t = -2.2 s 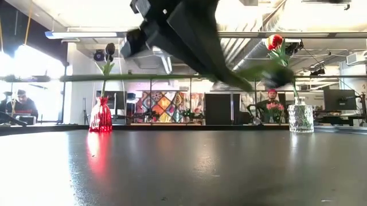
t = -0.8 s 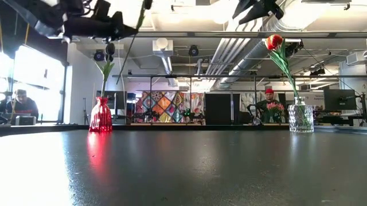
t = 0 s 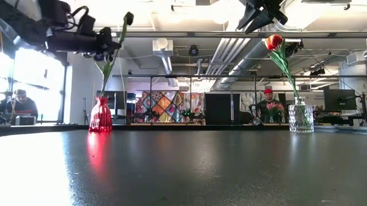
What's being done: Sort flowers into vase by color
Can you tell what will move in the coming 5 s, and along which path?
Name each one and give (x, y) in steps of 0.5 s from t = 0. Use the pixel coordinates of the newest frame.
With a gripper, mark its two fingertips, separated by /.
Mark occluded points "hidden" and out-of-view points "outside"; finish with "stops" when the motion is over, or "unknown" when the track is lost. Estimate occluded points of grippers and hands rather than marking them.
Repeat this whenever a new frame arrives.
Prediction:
black tulip with green stem: (118, 50) (112, 53) (113, 59) (110, 69) (109, 74) (108, 77) stops
red ribbed vase: (101, 115) (92, 115) stops
left gripper: (121, 46)/(119, 45) (117, 49)/(115, 48) (118, 53)/(114, 51) (118, 45)/(113, 45) (124, 23)/(121, 26) (140, 10)/(138, 13) (161, 18)/(159, 19) (161, 38)/(159, 39) (153, 54)/(152, 55) (143, 63)/(142, 66) (130, 66)/(129, 68)
right gripper: (245, 33)/(237, 29) (246, 35)/(238, 31) (244, 35)/(236, 31) (242, 31)/(236, 27) (240, 24)/(236, 22) (243, 14)/(242, 11) (258, 3)/(257, 1) (274, 9)/(273, 7) (282, 22)/(282, 20) (281, 34)/(281, 31) (284, 41)/(284, 38)

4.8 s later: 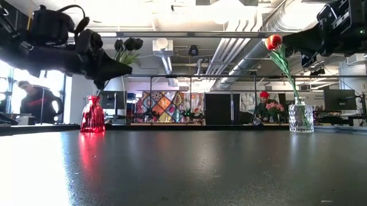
left gripper: (132, 69)/(131, 72) (127, 63)/(126, 65) (122, 61)/(120, 64) (118, 61)/(117, 64) (113, 57)/(112, 60) (107, 58)/(106, 61) (102, 64)/(101, 66) (100, 61)/(99, 63) (100, 58)/(99, 60) (97, 54)/(95, 57) (96, 54)/(95, 56)
right gripper: (282, 41)/(282, 38) (286, 40)/(286, 37) (285, 36)/(285, 33) (284, 32)/(284, 29) (288, 30)/(288, 27) (287, 34)/(287, 31) (286, 38)/(286, 35) (286, 40)/(286, 37) (288, 35)/(288, 32) (293, 29)/(294, 26) (291, 36)/(292, 34)

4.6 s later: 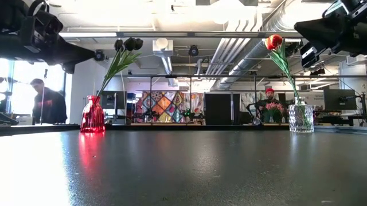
right gripper: (294, 27)/(295, 25) (291, 39)/(291, 36) (287, 50)/(287, 47) stops

